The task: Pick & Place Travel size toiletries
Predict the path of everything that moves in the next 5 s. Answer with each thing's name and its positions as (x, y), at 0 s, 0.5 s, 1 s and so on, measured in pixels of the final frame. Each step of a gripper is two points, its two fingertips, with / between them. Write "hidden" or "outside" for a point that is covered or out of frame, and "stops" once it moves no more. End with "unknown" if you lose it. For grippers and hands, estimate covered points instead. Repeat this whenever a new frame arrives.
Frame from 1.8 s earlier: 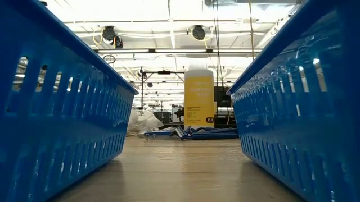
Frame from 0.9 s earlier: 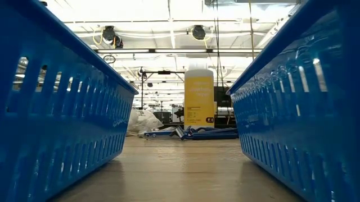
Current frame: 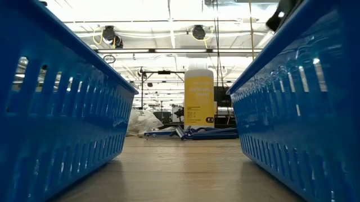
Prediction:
blue plastic basket: (309, 104) (312, 104) (312, 104) (312, 104) (321, 105) (323, 106) (322, 106) (318, 106) (310, 104) (304, 103) (304, 103)
black robot gripper: (309, 48)/(337, 45) (332, 76)/(354, 76) (336, 80)/(353, 80) (340, 84)/(352, 84) (347, 84)/(356, 84) (349, 84)/(357, 84) (349, 84)/(357, 84) (346, 83)/(356, 83) (338, 81)/(352, 81) (327, 75)/(344, 75) (302, 58)/(323, 56)

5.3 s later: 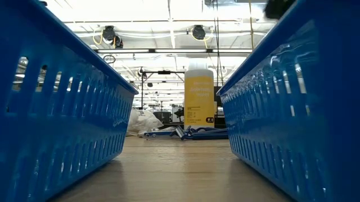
blue disposable razor: (222, 130) (222, 130) (222, 130) (222, 130) (222, 125) (207, 58) hidden hidden hidden hidden hidden
black robot gripper: (287, 48)/(309, 45) (243, 112)/(259, 113) (236, 128)/(248, 129) (235, 132)/(241, 134) (235, 127)/(238, 128) (217, 70)/(220, 72) (259, 70)/(264, 72) (292, 77)/(298, 79) (287, 107)/(298, 108) (259, 65)/(290, 65) (201, 79)/(215, 79)

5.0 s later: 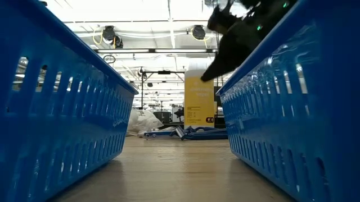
blue disposable razor: (213, 130) (213, 130) (213, 130) (212, 128) (204, 84) hidden hidden hidden hidden hidden hidden
black robot gripper: (201, 79)/(215, 79) (206, 132)/(219, 133) (209, 133)/(214, 134) (209, 131)/(213, 132) (199, 84)/(204, 86) (262, 53)/(267, 54) (270, 95)/(276, 97) (256, 98)/(287, 95) (241, 111)/(264, 109) (226, 123)/(242, 123) (219, 131)/(229, 133)

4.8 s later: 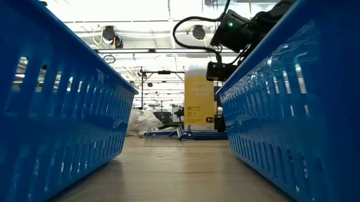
blue disposable razor: (210, 133) (214, 133) (216, 132) (216, 132) (215, 127) (211, 95) (207, 52) hidden hidden hidden hidden
black robot gripper: (217, 131)/(228, 132) (222, 132)/(230, 134) (226, 134)/(231, 135) (228, 134)/(232, 135) (228, 129)/(231, 130) (226, 103)/(230, 105) (223, 68)/(228, 71) (284, 73)/(290, 74) (276, 93)/(292, 93) (252, 100)/(268, 101) (229, 108)/(245, 109)

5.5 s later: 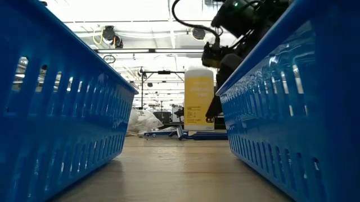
black robot gripper: (206, 116)/(220, 117) (209, 121)/(223, 122) (212, 126)/(225, 127) (216, 130)/(227, 131) (225, 133)/(233, 135) (231, 134)/(235, 135) (237, 109)/(241, 110) (244, 84)/(248, 85) (250, 59)/(255, 61) (268, 67)/(273, 68) (275, 92)/(281, 93)

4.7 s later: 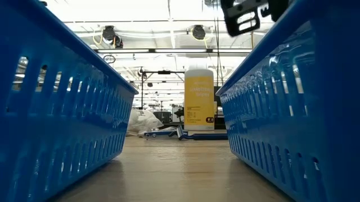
blue disposable razor: (205, 136) (205, 136) (205, 136) (205, 136) (205, 136) (205, 136) (204, 136) (204, 136) (202, 125) (200, 114) hidden
black robot gripper: (270, 79)/(276, 80) (278, 101)/(284, 102) (270, 99)/(291, 99) (264, 98)/(295, 97) (247, 62)/(276, 62) (199, 81)/(213, 80) (204, 107)/(214, 107) (210, 132)/(215, 134) (208, 126)/(212, 129) (225, 89)/(230, 91) (251, 56)/(256, 58)

